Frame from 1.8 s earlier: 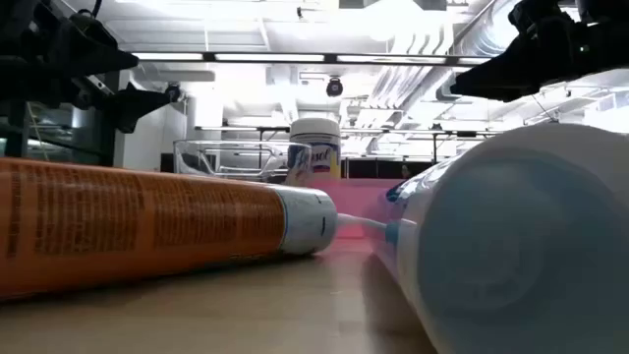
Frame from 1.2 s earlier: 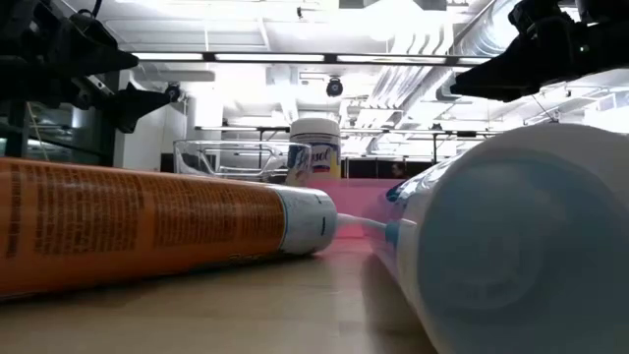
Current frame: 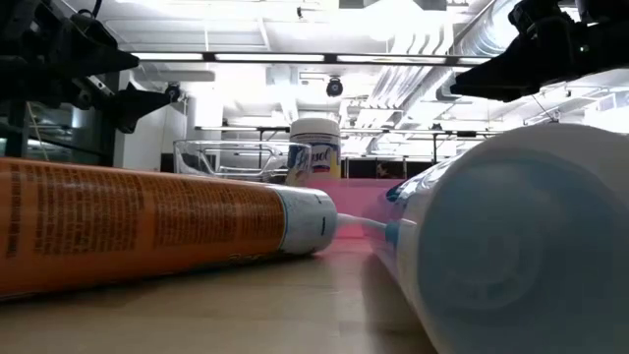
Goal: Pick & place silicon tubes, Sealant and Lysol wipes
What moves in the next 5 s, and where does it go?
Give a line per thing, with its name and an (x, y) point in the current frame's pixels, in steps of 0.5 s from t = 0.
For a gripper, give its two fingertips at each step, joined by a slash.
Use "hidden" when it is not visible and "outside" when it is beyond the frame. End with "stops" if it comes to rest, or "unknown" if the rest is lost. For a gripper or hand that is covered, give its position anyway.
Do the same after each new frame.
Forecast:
robot's left gripper: (164, 93)/(132, 53) (164, 93)/(131, 53) (164, 93)/(131, 53) (164, 93)/(132, 54) (163, 95)/(132, 50) (160, 104)/(140, 49) (132, 89)/(120, 28) (105, 87)/(110, 32) (106, 99)/(130, 67) (25, 99)/(68, 80) outside

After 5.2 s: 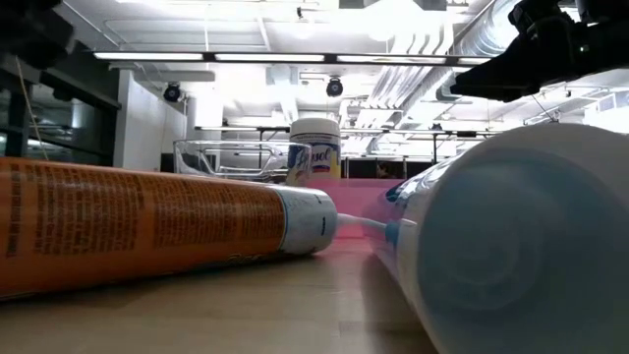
robot's left gripper: outside outside outside outside outside/(22, 166) outside/(1, 217) outside/(43, 229) outside/(36, 232) outside/(24, 235) outside/(9, 232) outside

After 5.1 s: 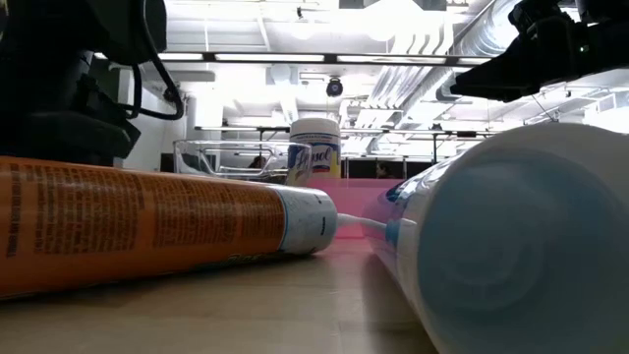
orange caulk tube with barcode: hidden hidden (7, 121) (35, 68) (95, 57) (155, 48) (208, 40) (230, 31) (245, 38) (252, 67) (250, 95)
robot's left gripper: outside outside outside (91, 24)/outside outside outside outside outside outside (271, 28)/(269, 15) (261, 67)/(262, 57)

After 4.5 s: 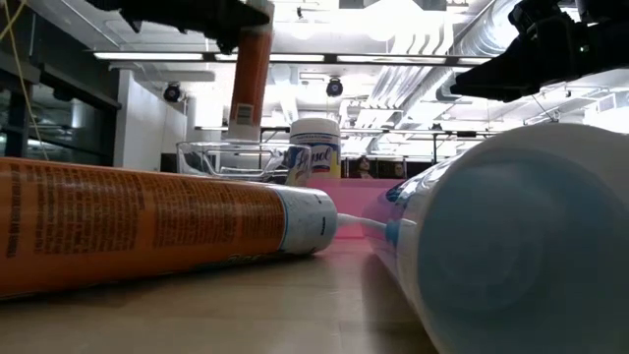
orange caulk tube with barcode: (252, 67) (250, 95) (249, 121) (249, 142) (247, 153) (245, 156) stops
robot's left gripper: (271, 28)/(269, 15) (261, 67)/(262, 57) (260, 91)/(261, 81) (261, 109)/(263, 101) (261, 121)/(264, 113) (254, 126)/(262, 116) (253, 122)/(263, 111) (254, 105)/(262, 92) (247, 77)/(254, 62) (229, 32)/(230, 7) (195, 11)/outside

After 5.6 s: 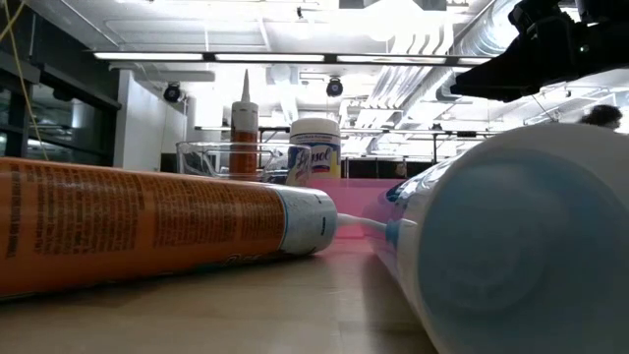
orange caulk tube with black print: (165, 223) (165, 223) (165, 223) (165, 223) (165, 223) (165, 223) (168, 223) (166, 222) (162, 222) (156, 221) (174, 189)
white and blue sealant tube: (511, 241) (511, 241) (511, 241) (511, 241) (511, 241) (511, 241) (511, 241) (527, 239) (514, 240) (514, 240) (532, 238)
robot's left gripper: outside outside (192, 14)/outside (219, 105)/(283, 58) (230, 144)/(292, 110) (245, 184)/(313, 156) (233, 219)/(297, 205) (227, 248)/(288, 241) (232, 264)/(263, 266) (234, 264)/(261, 267) (232, 251)/(253, 251)

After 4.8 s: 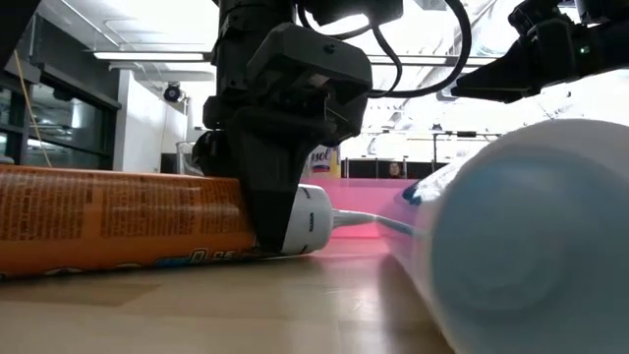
orange caulk tube with black print: (154, 220) (203, 143) (251, 65) (260, 27) (242, 15) (229, 37) (228, 83) (229, 114) (228, 134) (229, 152) (234, 158)
white and blue sealant tube: (526, 239) (541, 238) (556, 237) (539, 239) (501, 245) (445, 250) (377, 252) (370, 252) (417, 251) (463, 249) (504, 247)
robot's left gripper: (227, 266)/(249, 268) (280, 204)/(305, 196) (336, 71)/(363, 40) outside outside (230, 1)/outside (220, 46)/(243, 44) (219, 76)/(242, 76) (221, 98)/(243, 97) (226, 116)/(249, 116) (228, 119)/(250, 119)

